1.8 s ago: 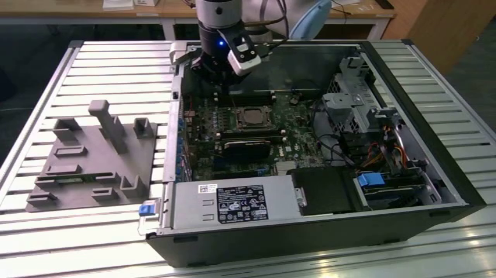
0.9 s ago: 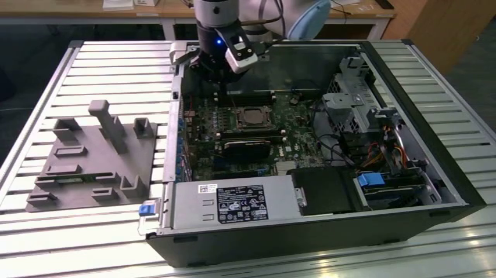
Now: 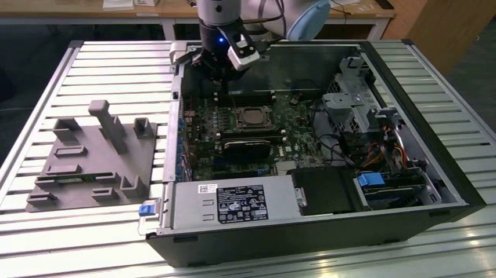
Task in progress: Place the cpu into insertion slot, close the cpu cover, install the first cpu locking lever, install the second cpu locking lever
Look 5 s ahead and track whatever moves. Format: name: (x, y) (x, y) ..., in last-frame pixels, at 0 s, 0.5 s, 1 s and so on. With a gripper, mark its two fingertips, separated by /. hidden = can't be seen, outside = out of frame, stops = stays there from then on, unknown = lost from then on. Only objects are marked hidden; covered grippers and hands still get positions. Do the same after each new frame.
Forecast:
first metal CPU locking lever: (232, 100) (237, 99) (242, 100) (247, 101) stops
gripper: (226, 96)/(226, 96) (234, 96)/(233, 96) (239, 96)/(239, 96) (239, 96)/(239, 96) (239, 94)/(239, 94) (240, 96)/(240, 96) (241, 98)/(241, 98) (243, 98)/(242, 98) (244, 99)/(244, 99) stops

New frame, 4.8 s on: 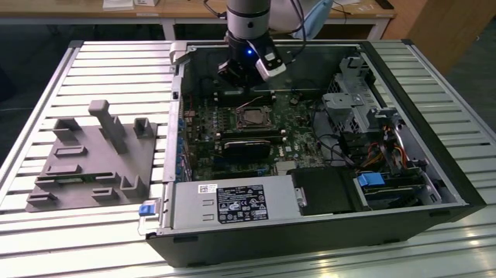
gripper: (247, 100)/(246, 100) (248, 101)/(247, 101) (249, 101)/(249, 101) (250, 101)/(250, 101) (251, 102)/(251, 102) (253, 102)/(253, 102) (255, 103)/(255, 103) (257, 104)/(256, 104) stops

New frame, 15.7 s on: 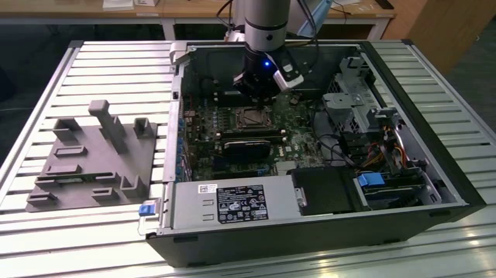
gripper: (260, 111)/(259, 111) (260, 111)/(259, 111) (260, 109)/(260, 109) (260, 107)/(260, 107) (260, 105)/(260, 105) (261, 107)/(261, 107) (262, 113)/(261, 113) (263, 117)/(262, 117) (263, 119)/(262, 119) (263, 123)/(263, 123) (262, 124)/(262, 124)

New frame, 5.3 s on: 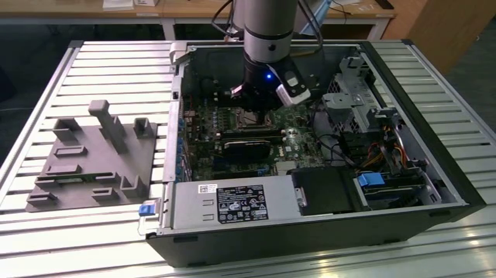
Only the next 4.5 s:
gripper: (260, 125)/(259, 125) (252, 126)/(252, 126) (251, 128)/(251, 128) (251, 129)/(251, 129) (248, 130)/(248, 130) (245, 132)/(245, 132) (245, 134)/(245, 134) stops

